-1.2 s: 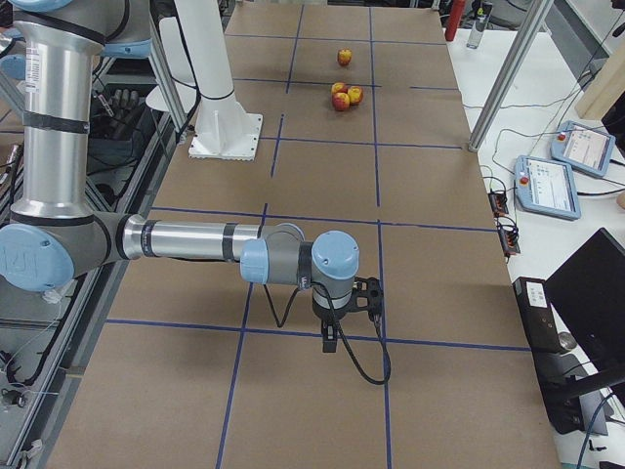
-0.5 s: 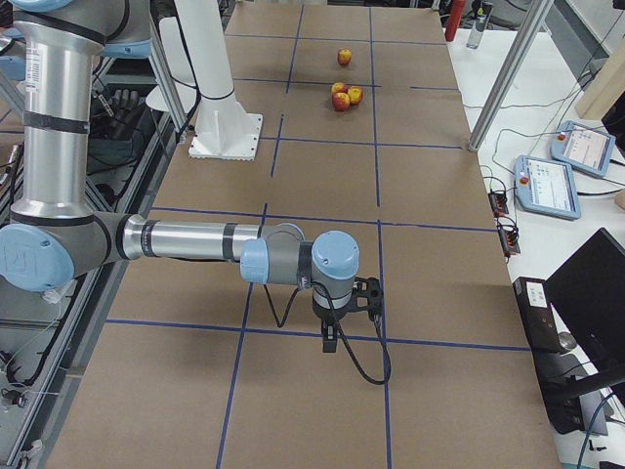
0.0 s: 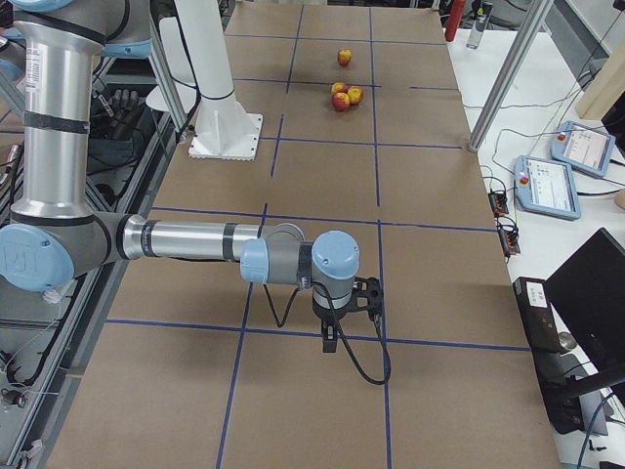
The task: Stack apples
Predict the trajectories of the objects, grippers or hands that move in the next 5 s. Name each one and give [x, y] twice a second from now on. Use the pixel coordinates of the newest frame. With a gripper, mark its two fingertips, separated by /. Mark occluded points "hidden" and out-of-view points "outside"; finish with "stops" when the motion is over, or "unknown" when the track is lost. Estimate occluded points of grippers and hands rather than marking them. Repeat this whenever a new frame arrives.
red-yellow apple: [344, 57] [344, 57] [344, 57] [344, 57] [344, 57] [344, 57] [345, 56] [346, 58] [347, 65] [347, 72] [348, 76]
robot's left gripper: [356, 13]/[352, 20] [354, 34]/[353, 42] [352, 47]/[351, 55] [350, 52]/[348, 61] [347, 56]/[346, 64] [346, 58]/[345, 66] [346, 59]/[345, 66] [352, 57]/[352, 64] [357, 64]/[360, 71] [349, 77]/[353, 84] [347, 80]/[351, 88]

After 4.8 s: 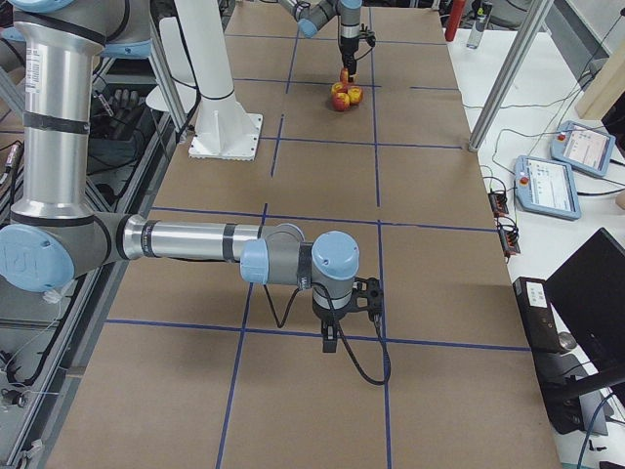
robot's left gripper: [348, 79]/[351, 86] [347, 82]/[351, 89] [347, 84]/[351, 92] [347, 85]/[351, 92] [346, 83]/[351, 92] [346, 81]/[352, 90] [362, 58]/[368, 65] [373, 19]/[373, 28] outside/[352, 3] outside outside

